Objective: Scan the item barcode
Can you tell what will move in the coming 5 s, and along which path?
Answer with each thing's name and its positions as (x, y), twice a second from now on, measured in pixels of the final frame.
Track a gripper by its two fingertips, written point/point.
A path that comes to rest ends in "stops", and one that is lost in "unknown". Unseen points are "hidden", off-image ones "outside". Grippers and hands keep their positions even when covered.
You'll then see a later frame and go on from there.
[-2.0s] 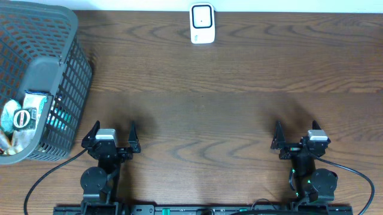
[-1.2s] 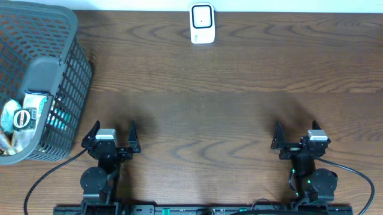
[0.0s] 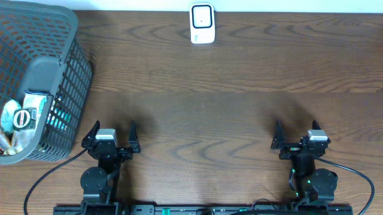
robot's left gripper: (101, 122)/(133, 122) (103, 122)/(134, 122) (127, 116)/(152, 127) (122, 111)/(148, 127) (99, 67)/(138, 91) (93, 17)/(128, 31) (32, 30)/(60, 14) outside/(2, 53) outside/(26, 85) (39, 119)/(60, 104) (48, 120)/(63, 110)

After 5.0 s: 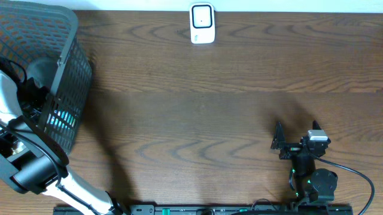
small teal tissue pack: (61, 119) (61, 120) (63, 121) (66, 121) (49, 86) (32, 50) (76, 33) (179, 58) (214, 87) (221, 90) (222, 90)
robot's left gripper: (48, 120)/(63, 110) (51, 121)/(65, 112) (56, 130)/(71, 109) (64, 124)/(67, 117) (57, 114)/(60, 109) outside/(1, 50) (88, 25)/(93, 22) (193, 63)/(198, 62) (209, 86)/(227, 85) (205, 90)/(231, 88) (188, 85)/(215, 80)

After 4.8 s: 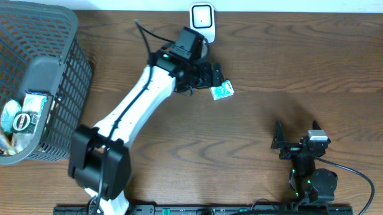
robot's left gripper: (196, 84)/(223, 80) (187, 88)/(214, 83) (173, 77)/(201, 70) (138, 85)/(167, 72) (131, 84)/(158, 68) (141, 79)/(168, 68) (105, 65)/(135, 52) (13, 90)/(33, 61) outside/(17, 92) (18, 121)/(45, 101) (28, 118)/(54, 107)

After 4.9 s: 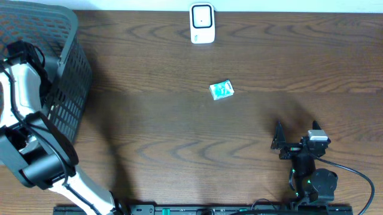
grey plastic basket: (41, 82) (44, 82) (47, 81) stops
cream snack bag with blue edges: hidden hidden (47, 119) (47, 119) (48, 120) (47, 121) (41, 97) (39, 73) (43, 81) (48, 97) (49, 102)
small orange packet: hidden hidden (10, 137) (11, 138) (13, 139) hidden hidden (23, 140) hidden hidden hidden
dark green packet with round label: hidden hidden hidden hidden hidden hidden (43, 133) (41, 139) stops
robot's left gripper: (27, 118)/(54, 106) (28, 119)/(49, 112) (32, 112)/(54, 107) (46, 103)/(66, 99) (52, 101)/(66, 98) (57, 103)/(58, 102) (22, 67)/(23, 66) outside (90, 27)/(91, 26) (37, 38)/(57, 23) (4, 90)/(22, 65)

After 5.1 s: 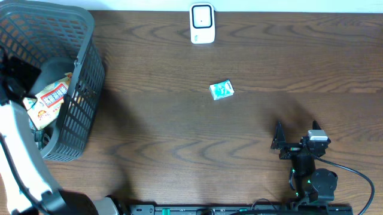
cream snack bag with blue edges: (49, 102) (50, 100) (51, 99) (54, 94) (55, 89) (55, 88) (54, 73) (51, 43) (122, 47) (179, 82) (186, 98)
robot's left gripper: (16, 99)/(30, 73) (48, 104)/(51, 79) (65, 104)/(65, 80) (68, 106)/(66, 83) (56, 103)/(62, 77) (56, 104)/(65, 80) (55, 85)/(56, 84) (19, 48)/(20, 47) (128, 46)/(129, 46) (184, 79)/(192, 80) (177, 71)/(202, 77)

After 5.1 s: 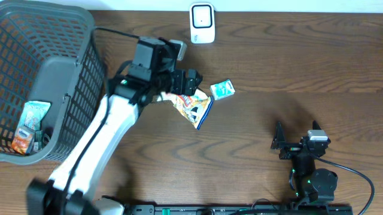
mint green wipes pouch: (33, 118) (33, 118) (33, 118) (33, 118) (33, 118) (33, 118) (33, 118) (30, 112) (23, 95) (15, 68) (52, 26)
small orange packet: (23, 140) (23, 140) (23, 140) (23, 140) (23, 140) (23, 140) hidden hidden hidden hidden (53, 36)
robot's left gripper: (173, 74)/(200, 80) (163, 104)/(191, 106) (158, 102)/(186, 102) (153, 85)/(182, 85) (60, 72)/(93, 56) outside/(9, 80) (5, 143)/(21, 115) (16, 146)/(31, 121) (31, 138)/(34, 133) (7, 96)/(8, 93) (27, 50)/(28, 47)

